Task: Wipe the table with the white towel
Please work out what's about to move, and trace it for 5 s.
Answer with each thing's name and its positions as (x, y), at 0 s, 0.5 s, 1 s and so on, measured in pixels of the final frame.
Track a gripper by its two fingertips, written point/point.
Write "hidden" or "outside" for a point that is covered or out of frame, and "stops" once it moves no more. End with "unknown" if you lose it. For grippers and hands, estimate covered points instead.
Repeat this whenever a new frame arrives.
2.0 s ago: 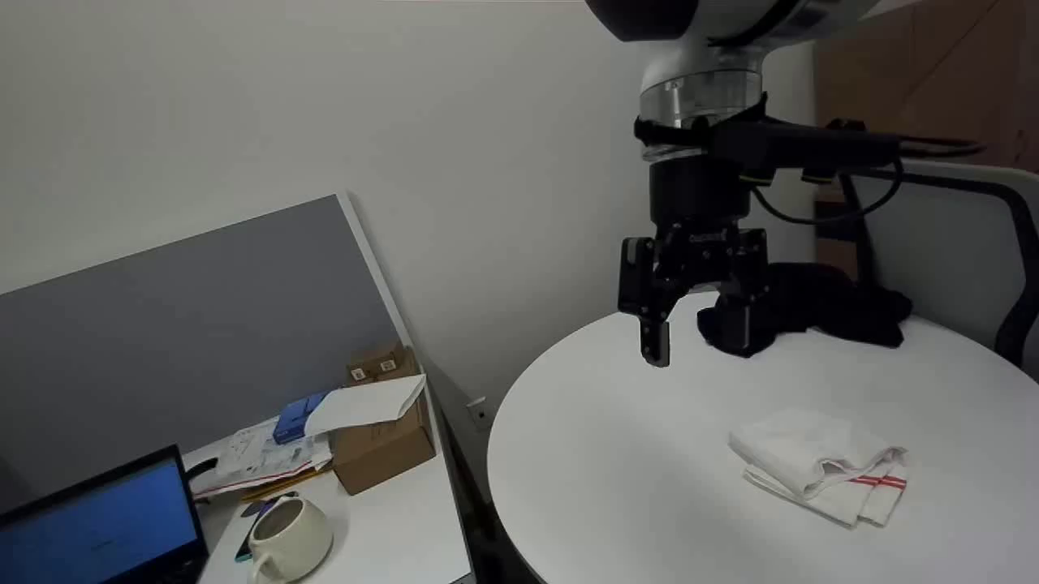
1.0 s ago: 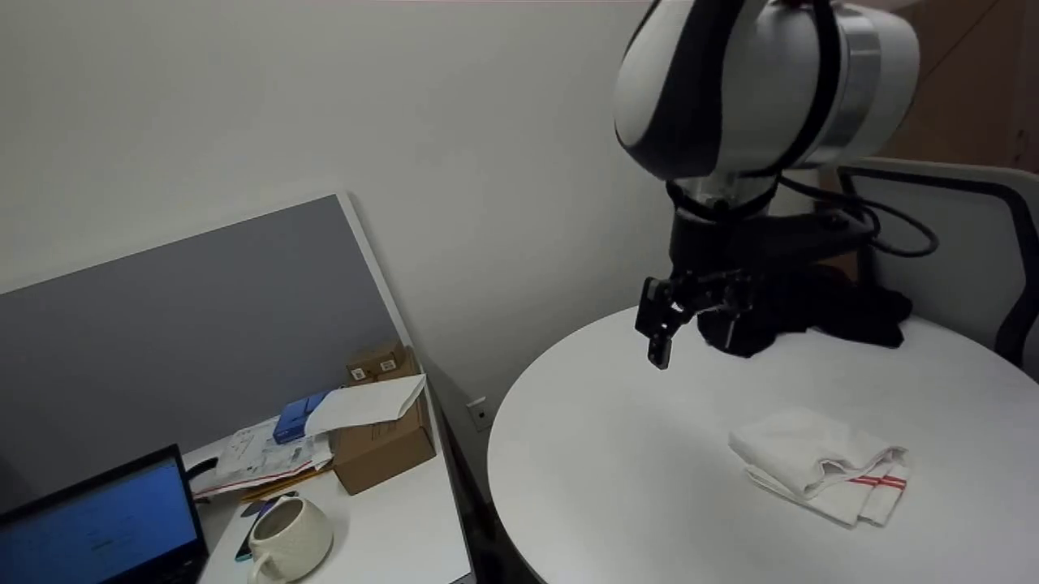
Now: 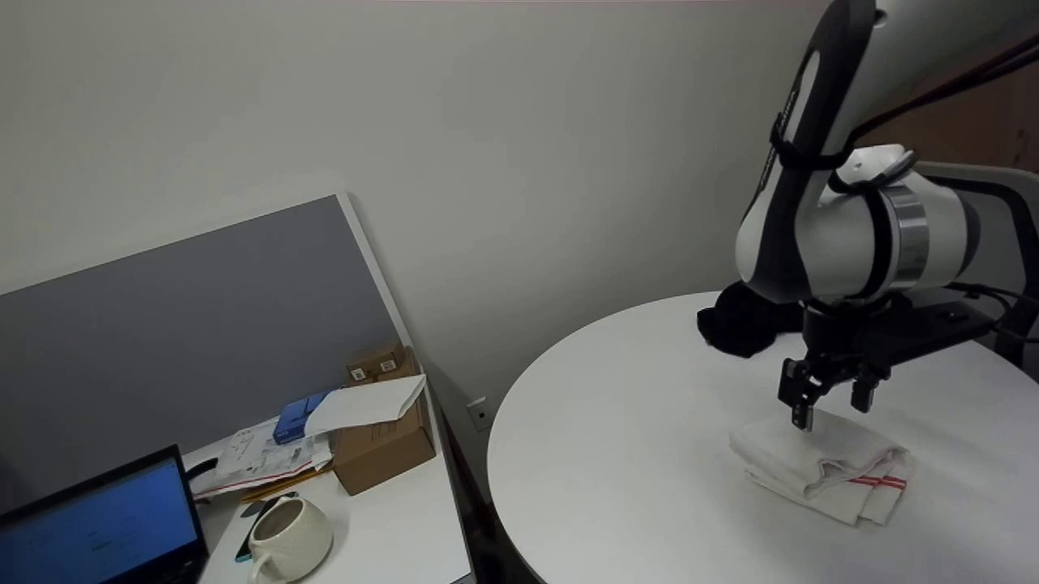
white towel with red stripes: (818, 466) (818, 466) (818, 466) (815, 470) (769, 495) (727, 500) (760, 457) (855, 453) (849, 550) (779, 523) (788, 474)
gripper: (858, 409)/(805, 428) (858, 422)/(808, 446) (828, 439)/(785, 462) (810, 454)/(795, 463) (755, 479)/(752, 481) (687, 506)/(684, 508) (742, 448)/(739, 450) (845, 439)/(842, 440) (829, 523)/(826, 525) (740, 513)/(737, 515) (760, 458)/(757, 459)

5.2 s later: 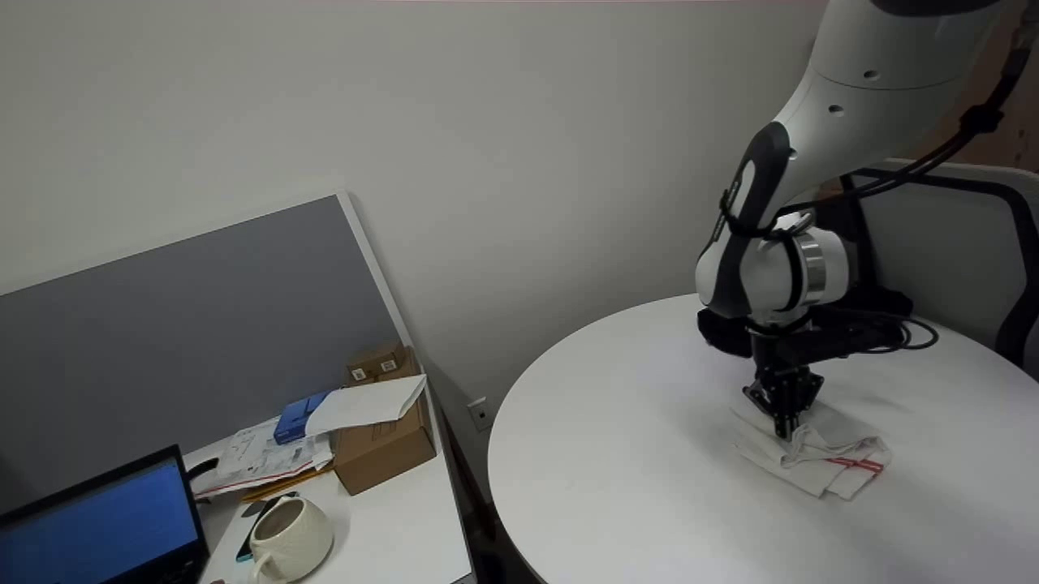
white towel with red stripes: (808, 449) (777, 473) (745, 496) (720, 514) (777, 463) (829, 434) (800, 490) (757, 485) (801, 442) (853, 439) (833, 481)
gripper: (793, 438)/(789, 439) (866, 441)/(862, 442) (806, 519)/(803, 520) (697, 496)/(694, 497) (729, 430)/(726, 431) (816, 419)/(812, 420) (790, 484)/(787, 485) (726, 477)/(723, 479) (774, 424)/(770, 425) (867, 417)/(863, 417) (802, 471)/(799, 472)

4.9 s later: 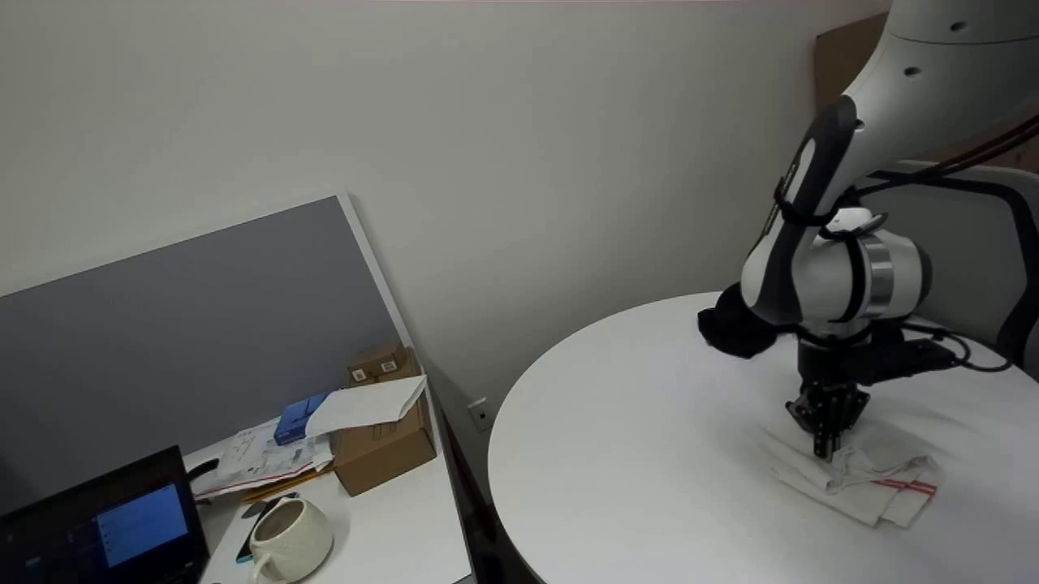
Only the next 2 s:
white towel with red stripes: (851, 472) (788, 502) (795, 488) stops
gripper: (830, 457)/(827, 458) (769, 483)/(756, 490) (774, 457)/(737, 474) (756, 378)/(703, 395) (783, 335)/(718, 350)

